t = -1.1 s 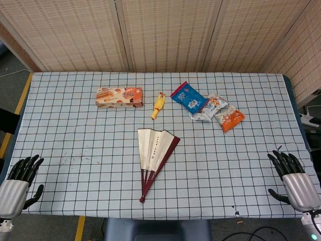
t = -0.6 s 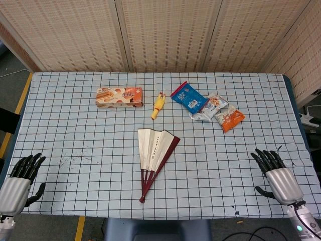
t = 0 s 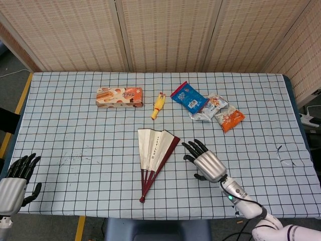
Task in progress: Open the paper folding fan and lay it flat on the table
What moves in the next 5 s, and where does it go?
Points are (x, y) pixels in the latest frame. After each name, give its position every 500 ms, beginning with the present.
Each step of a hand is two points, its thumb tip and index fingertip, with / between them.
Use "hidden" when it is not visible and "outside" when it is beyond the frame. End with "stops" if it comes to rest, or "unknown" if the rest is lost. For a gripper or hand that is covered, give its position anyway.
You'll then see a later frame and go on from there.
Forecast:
paper folding fan: (155, 154) (155, 154) (155, 154) (153, 156) (146, 160) (137, 162) (128, 151) (123, 150) (122, 152) (118, 149) (128, 146)
left robot hand: (40, 183)/(40, 157) (33, 183)/(30, 156) (33, 182)/(30, 155) (34, 182)/(31, 155) (47, 180)/(47, 155) (81, 179)/(84, 152) (105, 182)/(109, 155) (113, 171)/(112, 146) (114, 160)/(107, 143) (97, 158)/(94, 143) (73, 147)/(76, 140)
right robot hand: (195, 175)/(184, 158) (165, 175)/(155, 161) (160, 169)/(152, 157) (156, 168)/(148, 158) (148, 165)/(143, 157) (140, 158)/(138, 151) (133, 148)/(131, 142) (128, 148)/(127, 141) (127, 148)/(127, 142) (133, 144)/(134, 138) (143, 144)/(143, 137)

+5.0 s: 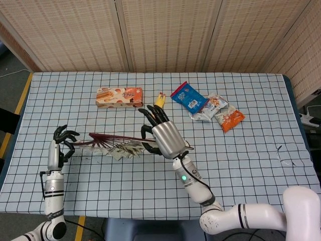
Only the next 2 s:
paper folding fan: (128, 146) (142, 153) (160, 159) (176, 165) (179, 169)
left robot hand: (73, 147)/(76, 140) (57, 146)/(62, 141) (54, 149)/(60, 146) (58, 150)/(62, 144) (57, 160)/(55, 141)
right robot hand: (143, 144)/(143, 137) (158, 159)/(154, 151) (181, 173)/(169, 156) (206, 181)/(192, 159) (226, 185)/(212, 158)

